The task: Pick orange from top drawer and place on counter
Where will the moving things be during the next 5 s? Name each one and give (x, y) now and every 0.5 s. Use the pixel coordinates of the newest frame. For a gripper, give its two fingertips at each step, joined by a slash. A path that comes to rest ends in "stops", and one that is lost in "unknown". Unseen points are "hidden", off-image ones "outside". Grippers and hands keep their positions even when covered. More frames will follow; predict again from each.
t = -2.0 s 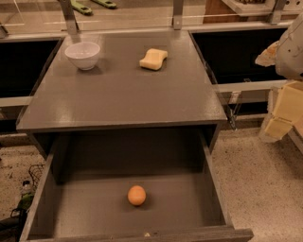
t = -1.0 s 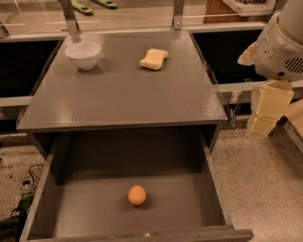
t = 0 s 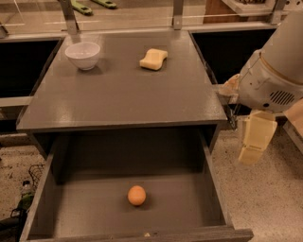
robot gripper: (245, 163)/(220, 91) (241, 170)/(216, 97) (238, 178)/(213, 102) (220, 186)/(196, 108) (204, 194)/(180, 114) (190, 200)/(166, 121) (176, 208)/(151, 130) (174, 212)/(150, 133) (170, 217)/(149, 137) (166, 221)/(149, 140) (165, 223)/(150, 142)

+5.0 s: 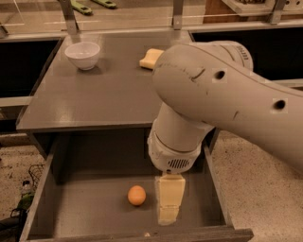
robot gripper: (165, 223)/(150, 142) (161, 222)/(150, 144) (157, 221)/(151, 147) (155, 221)/(151, 149) (150, 225)/(147, 151) (144, 227)/(141, 153) (141, 223)/(141, 152) (137, 214)/(140, 147) (134, 213)/(139, 147) (131, 216)/(138, 149) (129, 215)/(138, 151)

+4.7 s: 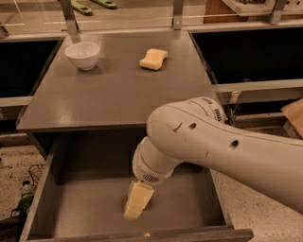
robot gripper: (130, 217)/(137, 150) (129, 214)/(138, 151) (128, 212)/(138, 152) (125, 215)/(135, 156) (122, 220)/(134, 158) (120, 219)/(135, 157) (122, 220)/(135, 157) (129, 222)/(138, 159) (131, 222)/(142, 158) (131, 221)/(144, 157) (131, 222)/(145, 158)

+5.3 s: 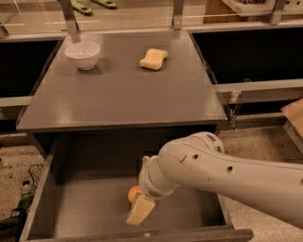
robot gripper: (132, 223)/(145, 158) (133, 225)/(145, 160) (133, 225)/(145, 162) (132, 225)/(144, 163) (132, 225)/(143, 164) (132, 224)/(144, 164) (134, 221)/(146, 164) (133, 223)/(145, 166) (132, 219)/(143, 172) (132, 210)/(139, 180) (131, 206)/(138, 184)

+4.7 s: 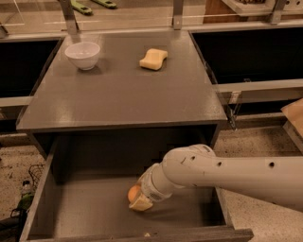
orange: (137, 195) (137, 194) (137, 194) (138, 192) (139, 185) (141, 176) (143, 167) (149, 151) (156, 137) (164, 127) (172, 121)
robot gripper: (132, 207)/(138, 183) (131, 206)/(138, 184) (131, 206)/(138, 184) (132, 204)/(138, 182) (133, 197)/(139, 175) (134, 188)/(141, 166) (135, 179)/(143, 157) (141, 163)/(149, 141) (148, 150)/(156, 127) (156, 139)/(164, 117) (163, 134)/(172, 111)

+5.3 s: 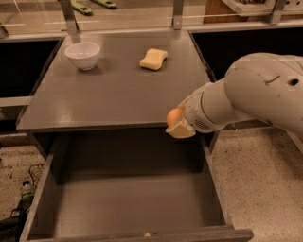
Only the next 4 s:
orange: (177, 118) (172, 113) (168, 108) (165, 107) stops
robot gripper: (168, 131)/(178, 107) (163, 125)/(173, 103) (159, 120)/(169, 99) (156, 118)/(167, 98) (155, 117)/(165, 96) (154, 117)/(165, 96) (154, 117)/(165, 96) (153, 122)/(166, 94) (150, 136)/(169, 87)

